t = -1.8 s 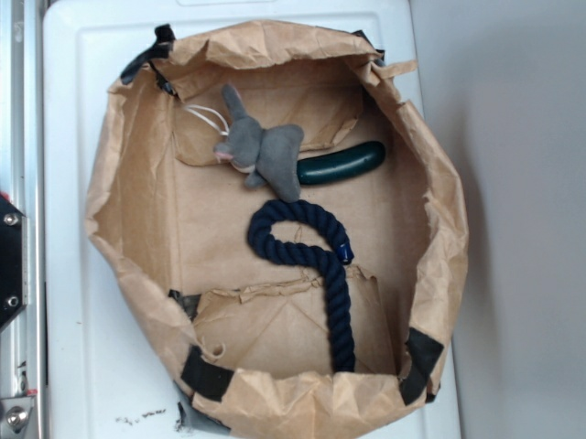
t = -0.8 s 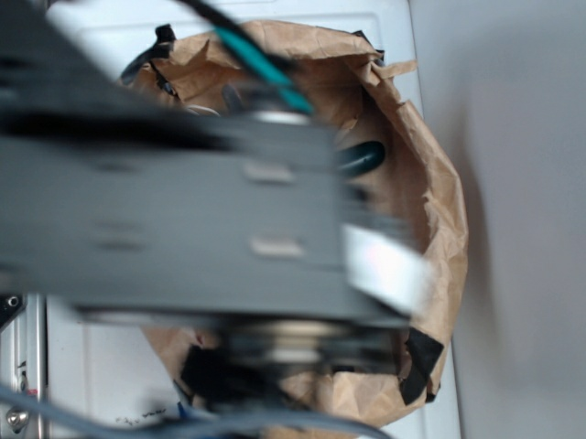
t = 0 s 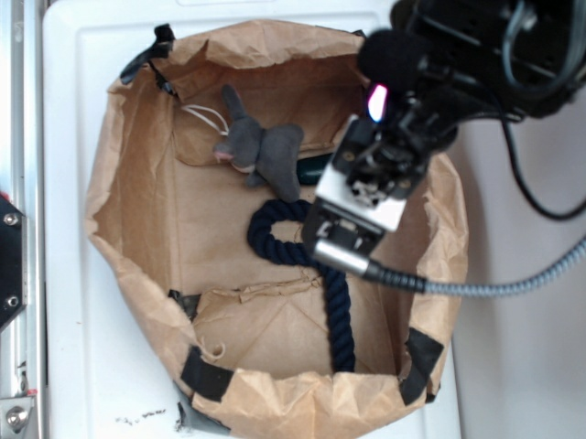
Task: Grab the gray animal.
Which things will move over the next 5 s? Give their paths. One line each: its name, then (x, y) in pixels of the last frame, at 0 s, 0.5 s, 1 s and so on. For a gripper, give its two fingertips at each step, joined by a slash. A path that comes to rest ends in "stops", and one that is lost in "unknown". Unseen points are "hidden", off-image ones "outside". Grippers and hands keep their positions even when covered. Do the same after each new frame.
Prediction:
black robot gripper: (371, 155)/(394, 114) (336, 163)/(359, 122) (302, 171)/(325, 130) (282, 160)/(303, 121) (238, 159)/(259, 118) (218, 160)/(238, 119) (218, 174)/(236, 133) (282, 185)/(300, 144) (294, 173)/(312, 133) (268, 161)/(287, 121) (226, 152)/(247, 113)

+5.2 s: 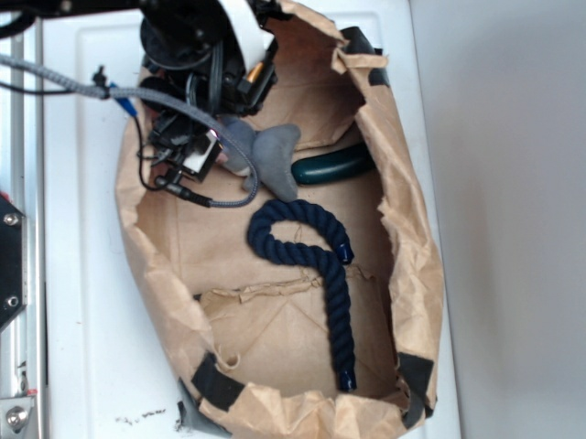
gray plush bunny: (257, 153) (259, 160) (266, 166) (275, 171) (277, 172) (277, 172) (277, 172) (277, 172) (277, 172) (330, 184) (348, 187)
dark green cucumber: (339, 165) (340, 164) (344, 163) (350, 162) (351, 162) (351, 162) (351, 162) (351, 162) (351, 162) (375, 168) (383, 170)
black robot gripper: (209, 148)/(231, 110) (222, 168)/(243, 129) (234, 181)/(255, 142) (242, 177)/(255, 150) (243, 176)/(254, 152) (237, 174)/(251, 144) (229, 178)/(249, 135) (225, 182)/(245, 139) (212, 199)/(232, 157) (275, 215)/(292, 173) (319, 219)/(331, 177)

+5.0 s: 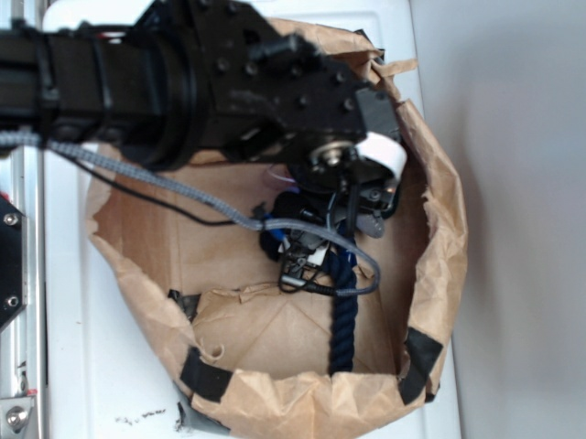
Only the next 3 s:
gray plush bunny: (348, 187) (348, 187) (348, 187) (348, 188) (348, 190) (331, 203) (305, 174)
dark green cucumber: (383, 170) hidden hidden hidden hidden hidden (351, 177)
navy blue rope: (321, 272) (321, 272) (321, 272) (321, 272) (321, 272) (311, 281) (307, 283)
black robot gripper: (319, 219)/(331, 177) (342, 210)/(354, 168) (336, 210)/(347, 168) (325, 211)/(335, 172) (326, 207)/(331, 179) (311, 214)/(318, 191) (289, 179)/(299, 159)

